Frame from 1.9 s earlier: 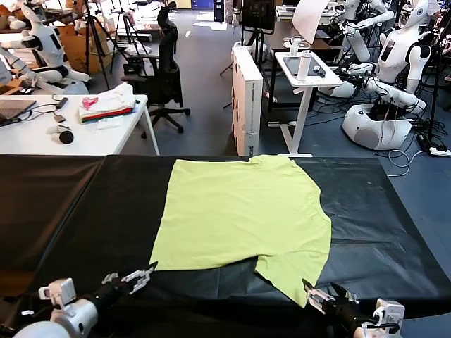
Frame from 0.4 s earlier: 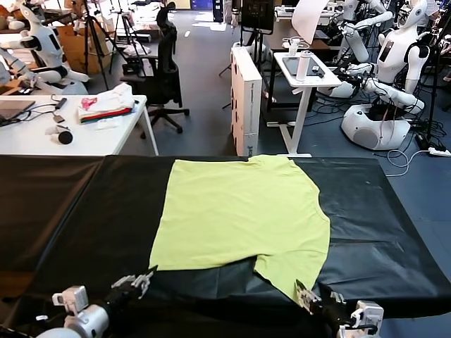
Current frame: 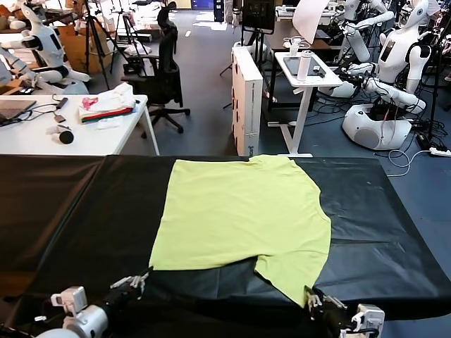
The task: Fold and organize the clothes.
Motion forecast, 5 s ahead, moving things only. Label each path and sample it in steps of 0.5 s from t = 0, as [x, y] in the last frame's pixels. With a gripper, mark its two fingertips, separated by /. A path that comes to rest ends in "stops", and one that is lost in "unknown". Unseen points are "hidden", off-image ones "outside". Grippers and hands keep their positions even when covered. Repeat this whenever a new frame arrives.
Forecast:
lime green T-shirt: [242, 220] [242, 220] [241, 228] [238, 234] [239, 223] [238, 211] [237, 208] stops
robot's left gripper: [155, 265]/[157, 265] [152, 266]/[154, 266] [143, 276]/[146, 276] [135, 271]/[137, 271] [141, 234]/[143, 233] [143, 217]/[145, 217] [145, 214]/[147, 214] [147, 212]/[149, 211] [150, 208]/[153, 208] [138, 218]/[161, 213] [142, 236]/[165, 232]
robot's right gripper: [310, 283]/[308, 282] [316, 283]/[314, 283] [318, 302]/[315, 302] [317, 273]/[315, 273] [315, 239]/[312, 239] [307, 215]/[305, 215] [307, 211]/[304, 211] [308, 209]/[306, 209] [312, 208]/[299, 207] [328, 215]/[301, 219] [330, 233]/[303, 239]

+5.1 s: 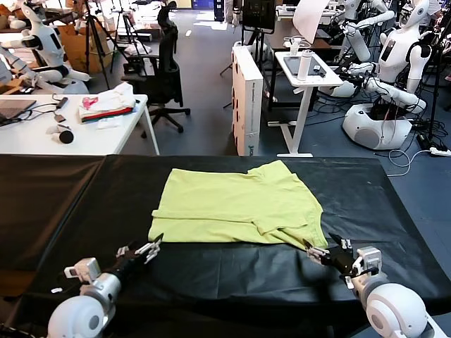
lime green T-shirt: [237, 206] [236, 208] [235, 209] [232, 215] [229, 224] [225, 232] [223, 236] stops
robot's left gripper: [143, 237]/[166, 233] [149, 238]/[164, 235] [153, 238]/[155, 237] [140, 243]/[142, 243] [133, 265]/[135, 265] [128, 273]/[133, 272] [109, 257]/[136, 254] [122, 197]/[145, 192] [139, 190]/[159, 184] [144, 191]/[163, 185] [147, 191]/[161, 188]
robot's right gripper: [331, 236]/[304, 242] [318, 240]/[312, 242] [320, 242]/[317, 243] [324, 258]/[321, 258] [323, 269]/[320, 269] [326, 267]/[307, 271] [329, 222]/[302, 226] [308, 178]/[285, 180] [295, 184]/[273, 185] [292, 185]/[271, 185] [287, 186]/[275, 186]

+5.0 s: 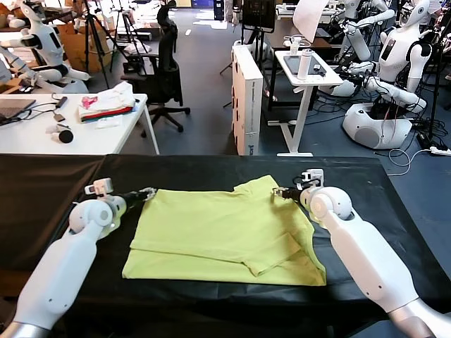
lime green T-shirt: [223, 236] [223, 236] [223, 236] [224, 237] [224, 242] [225, 250] [225, 253] stops
robot's left gripper: [147, 191]/[161, 188] [156, 193]/[159, 192] [154, 189]/[156, 189] [150, 190]/[153, 189] [147, 196]/[149, 196] [145, 223]/[148, 222] [132, 239]/[135, 239] [133, 252]/[135, 251] [120, 258]/[141, 253] [119, 237]/[143, 230] [131, 221]/[154, 216]
robot's right gripper: [287, 186]/[275, 186] [281, 186]/[280, 186] [279, 184]/[277, 184] [289, 183]/[287, 183] [299, 196]/[296, 196] [303, 220]/[301, 221] [306, 236]/[303, 237] [303, 247]/[301, 247] [312, 238]/[287, 244] [327, 218]/[302, 219] [325, 219]/[300, 219]

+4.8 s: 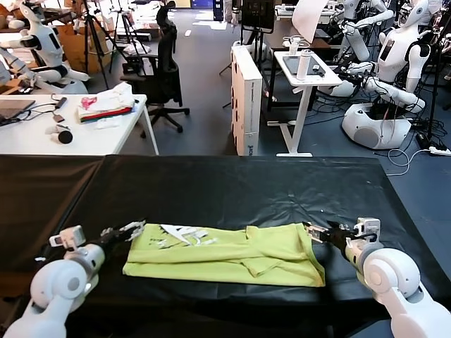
lime green T-shirt: [225, 255] [225, 255] [225, 255] [225, 254] [225, 251] [225, 245] stops
robot's left gripper: [127, 222]/[150, 216] [136, 225]/[158, 220] [135, 227]/[158, 221] [142, 226]/[151, 223] [142, 221]/[144, 221] [138, 218]/[140, 217] [123, 217]/[144, 212] [128, 223]/[144, 217] [125, 228]/[141, 223] [128, 240]/[144, 235] [135, 245]/[151, 241]
robot's right gripper: [327, 219]/[302, 218] [324, 221]/[299, 219] [319, 225]/[299, 223] [309, 224]/[306, 224] [314, 220]/[312, 220] [313, 215]/[311, 215] [317, 202]/[293, 202] [333, 190]/[306, 201] [356, 210]/[327, 223] [359, 213]/[331, 226] [358, 212]/[330, 225]

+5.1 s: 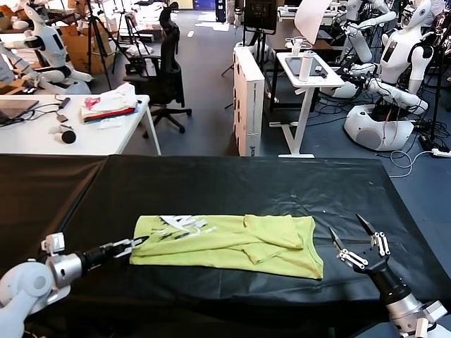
lime green T-shirt: [225, 244] [222, 243] [218, 243] [214, 243] [209, 243] [203, 243] [198, 243] [203, 243] stops
robot's left gripper: [136, 245]/[152, 241] [144, 246]/[160, 243] [150, 247]/[154, 246] [137, 241]/[139, 241] [81, 241]/[84, 241] [123, 226]/[125, 225] [185, 228]/[187, 228] [223, 232]/[225, 232] [230, 236]/[232, 236] [235, 242]/[239, 241] [235, 238]/[255, 236]
robot's right gripper: [358, 212]/[330, 225] [357, 212]/[328, 225] [354, 212]/[325, 225] [349, 208]/[320, 221] [337, 202]/[309, 212] [349, 204]/[319, 212] [367, 213]/[336, 220] [369, 217]/[338, 223] [367, 220]/[336, 226] [363, 221]/[331, 228] [340, 221]/[310, 230]

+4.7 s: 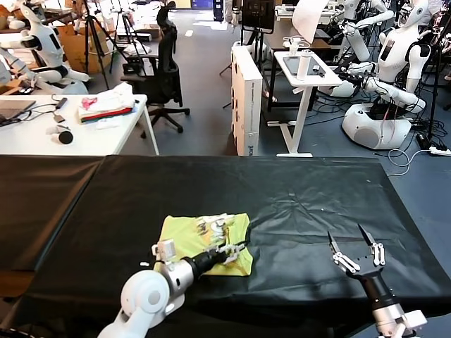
robot's left gripper: [235, 242]/[249, 241] [224, 233]/[243, 230] [211, 224]/[231, 221] [178, 219]/[199, 215] [173, 221]/[193, 217] [172, 222]/[193, 218] [174, 223]/[194, 219] [174, 223]/[194, 218] [172, 231]/[191, 231] [152, 225]/[172, 228] [139, 217]/[162, 214]
robot's right gripper: [360, 222]/[329, 229] [315, 223]/[288, 235] [291, 226]/[265, 239] [253, 235]/[237, 264] [247, 245]/[236, 276] [241, 262]/[240, 265] [252, 260]/[248, 269] [267, 226]/[248, 251] [290, 201]/[266, 218] [376, 212]/[346, 217] [416, 222]/[382, 224]

